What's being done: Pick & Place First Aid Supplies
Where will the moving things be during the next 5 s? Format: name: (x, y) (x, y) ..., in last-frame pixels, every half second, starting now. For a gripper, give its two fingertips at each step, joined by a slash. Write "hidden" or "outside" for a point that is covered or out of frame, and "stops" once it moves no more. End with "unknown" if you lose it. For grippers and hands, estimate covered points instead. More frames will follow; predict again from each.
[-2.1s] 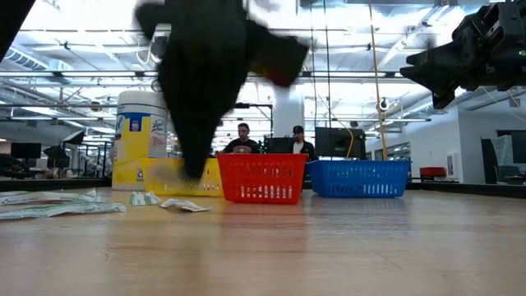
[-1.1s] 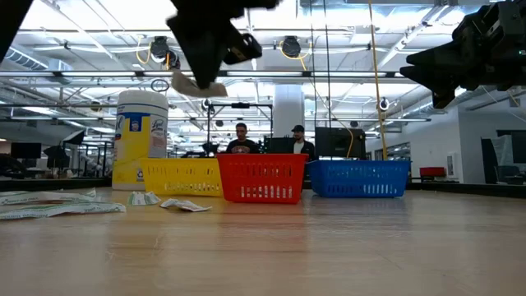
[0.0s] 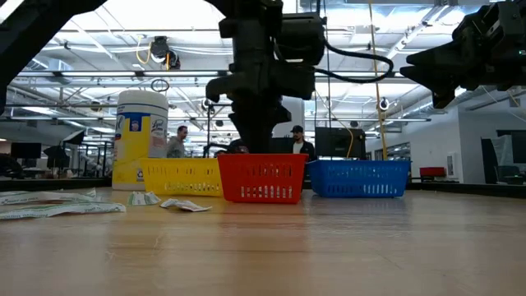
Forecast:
white wipe packet: (185, 206) (185, 206) (185, 206) (185, 206) (185, 206) (184, 206) (181, 199) (171, 165) (160, 132) (162, 95) (182, 108)
robot's left gripper: (261, 164)/(261, 164) (267, 165)/(260, 164) (250, 139)/(231, 135) (243, 127)/(218, 124) (224, 114)/(188, 110) (201, 162)/(162, 161) (201, 207)/(164, 212) (175, 213)/(173, 213) (164, 127)/(164, 127) (160, 78)/(160, 78) (199, 110)/(199, 110)

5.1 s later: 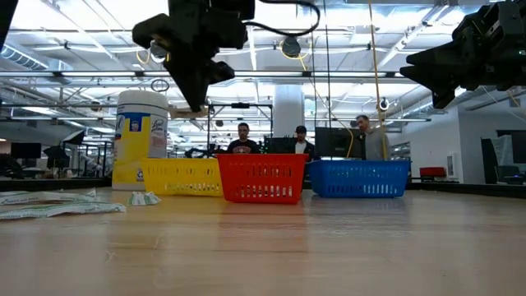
white wipe packet: (187, 113) (217, 121) (255, 119) (256, 154) hidden hidden hidden hidden hidden hidden hidden
robot's left gripper: (200, 113)/(200, 113) (228, 126)/(228, 126) (268, 118)/(268, 118) (279, 164)/(279, 164) (279, 169)/(277, 166) (257, 145)/(275, 139) (232, 124)/(257, 120) (193, 90)/(233, 82) (66, 41)/(131, 19) outside outside

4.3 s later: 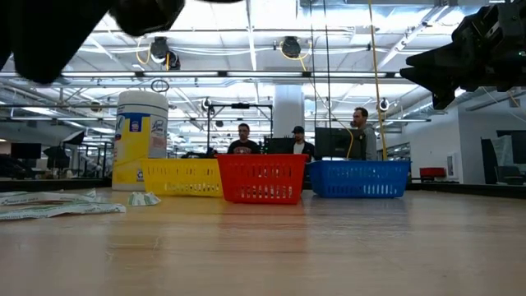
white wipe packet: hidden hidden hidden hidden (10, 201) (4, 107) (53, 54) (153, 84) (205, 104) hidden hidden
robot's left gripper: outside/(30, 71) outside outside outside outside (30, 92)/(30, 91) (17, 38)/(17, 38) (168, 110)/(168, 110) (203, 124)/(203, 124) (259, 123)/(259, 123) (265, 170)/(265, 170)

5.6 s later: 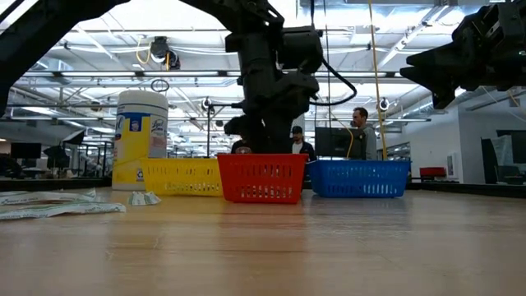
white wipe packet: hidden hidden hidden hidden hidden hidden hidden hidden hidden (21, 120) (106, 121)
robot's left gripper: (269, 167)/(284, 160) (247, 133)/(252, 120) (214, 130)/(196, 122) (115, 129)/(68, 117) (11, 132)/outside outside outside outside outside (2, 125)/(2, 125) (126, 122)/(126, 122)

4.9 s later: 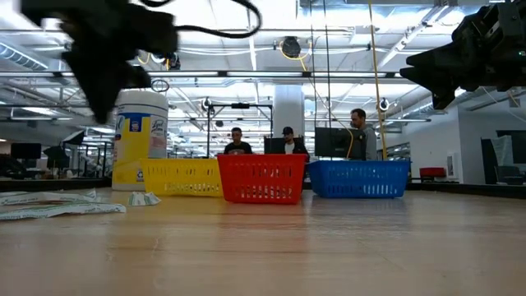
white wipe packet: (93, 119) (159, 129) (224, 139) (277, 147) hidden hidden hidden hidden hidden hidden hidden
robot's left gripper: (102, 125)/(102, 125) (203, 119)/(203, 119) (272, 114)/(272, 114) (291, 153)/(291, 153) (287, 155)/(295, 151) (249, 153)/(258, 148) (234, 149)/(240, 145) (193, 135)/(183, 127) (146, 132)/(113, 129) (157, 150)/(122, 149) (157, 190)/(118, 193)

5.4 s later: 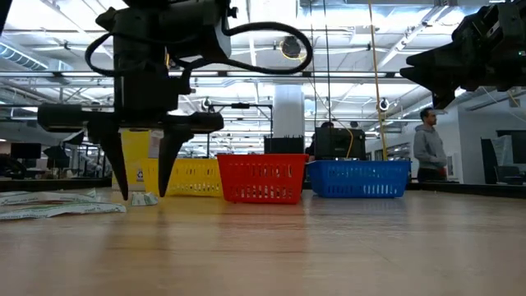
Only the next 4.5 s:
green and white wrapped bandage: (144, 198) (144, 198) (143, 198) (141, 193) (141, 164) (141, 136) (162, 125) (197, 125) (206, 151) hidden
robot's left gripper: (162, 197)/(128, 200) (139, 199)/(136, 199) (161, 200)/(133, 203) (131, 218)/(120, 218) (141, 166)/(141, 166) (137, 140)/(137, 140) (186, 126)/(186, 126) (209, 130)/(209, 130) (212, 172)/(212, 172) (220, 170)/(218, 170)

